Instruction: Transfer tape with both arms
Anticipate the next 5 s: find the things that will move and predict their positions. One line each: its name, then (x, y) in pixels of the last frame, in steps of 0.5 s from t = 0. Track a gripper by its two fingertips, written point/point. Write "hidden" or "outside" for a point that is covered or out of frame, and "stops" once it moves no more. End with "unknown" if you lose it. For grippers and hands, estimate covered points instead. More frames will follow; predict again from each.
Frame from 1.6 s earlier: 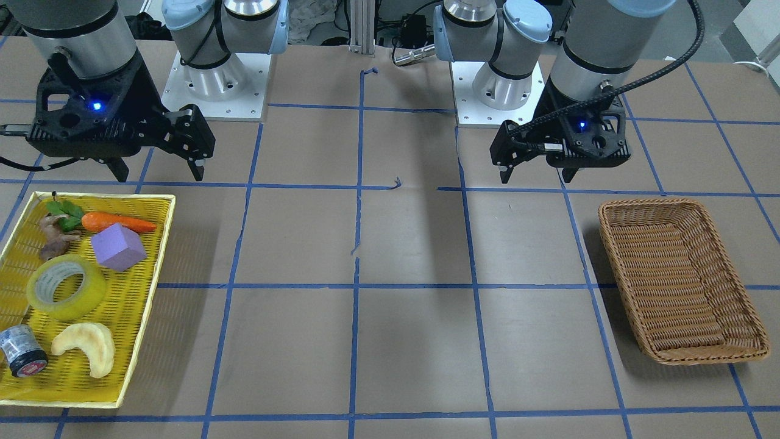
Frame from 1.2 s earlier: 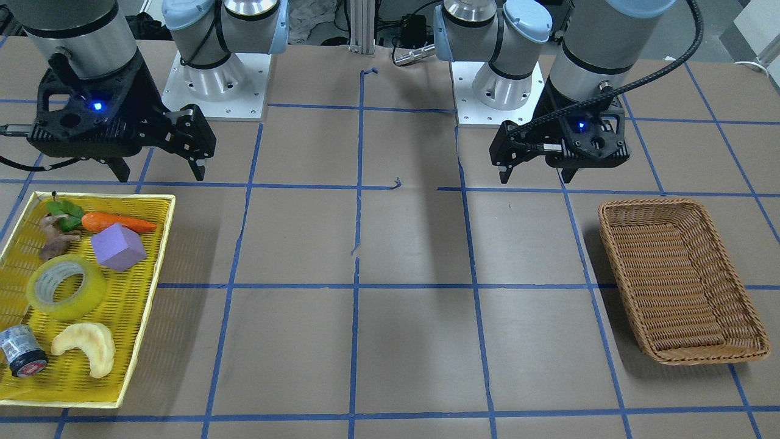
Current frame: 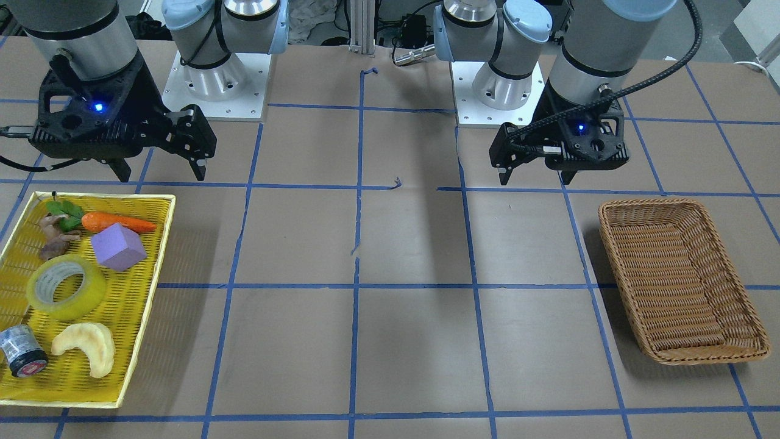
yellow tape roll: (66, 287) (66, 287) (66, 287) (66, 287) (66, 287) (63, 290) (54, 298) (46, 306) (147, 327) (237, 349) (324, 371)
robot's right gripper: (200, 176)/(132, 177) (176, 185)/(105, 191) (93, 228)/(24, 248) (43, 279)/outside (59, 286)/(10, 310) (56, 293)/(33, 304) (30, 298)/(18, 304) (12, 315)/outside (115, 333)/(101, 337) (268, 359)/(255, 361) (323, 379)/(311, 380)

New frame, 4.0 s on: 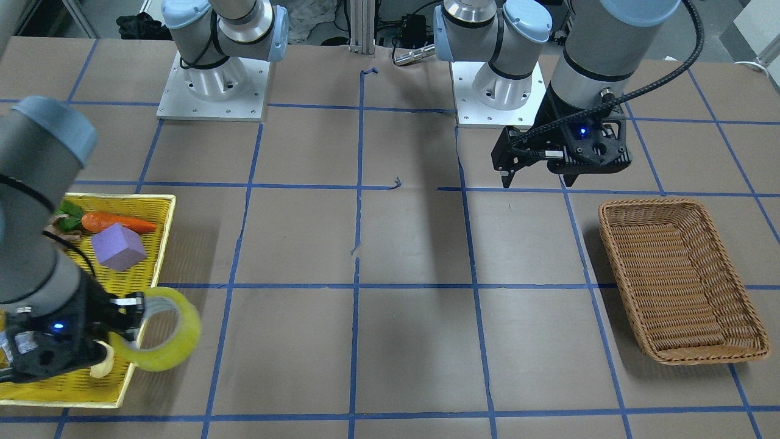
yellow tape roll: (157, 329) (244, 351) (330, 373) (358, 379) (358, 378) (358, 378) (358, 378) (357, 377) (354, 373) (351, 369) (354, 366)
robot's left gripper: (563, 183)/(507, 184) (566, 184)/(510, 186) (566, 183)/(510, 186) (566, 183)/(510, 186) (565, 185)/(509, 187) (560, 240)/(504, 242) (514, 315)/(461, 314) (450, 359)/(401, 354) (412, 370)/(365, 364) (391, 376)/(357, 372) (381, 374)/(370, 373)
robot's right gripper: (130, 334)/(115, 338) (276, 362)/(263, 363) (325, 379)/(314, 380) (341, 375)/(328, 376) (355, 359)/(302, 364) (291, 273)/(225, 279) (222, 178)/(156, 180) (223, 171)/(157, 174) stops

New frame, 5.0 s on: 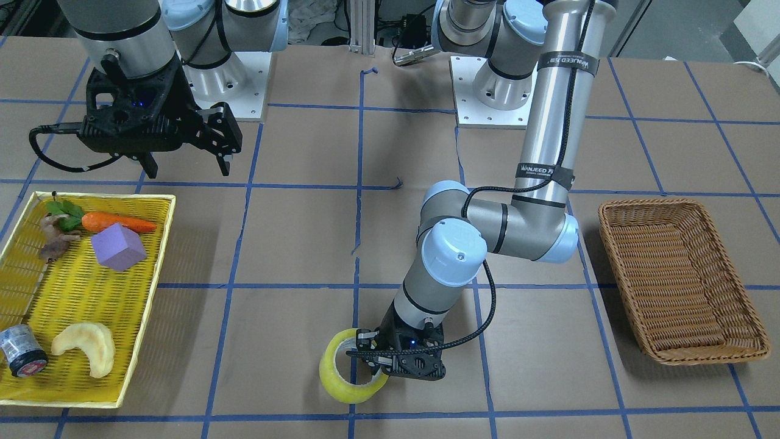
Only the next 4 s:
yellow tape roll: (355, 366) (484, 328) (614, 291) (684, 261) (690, 262) (682, 270) (676, 276) stops
robot's left gripper: (384, 373)/(372, 372) (465, 355)/(452, 354) (641, 299)/(628, 298) (724, 262)/(712, 260) (726, 268)/(712, 266) (756, 253)/(708, 249) (710, 205)/(659, 211) (606, 197)/(544, 194) (544, 190)/(482, 181)

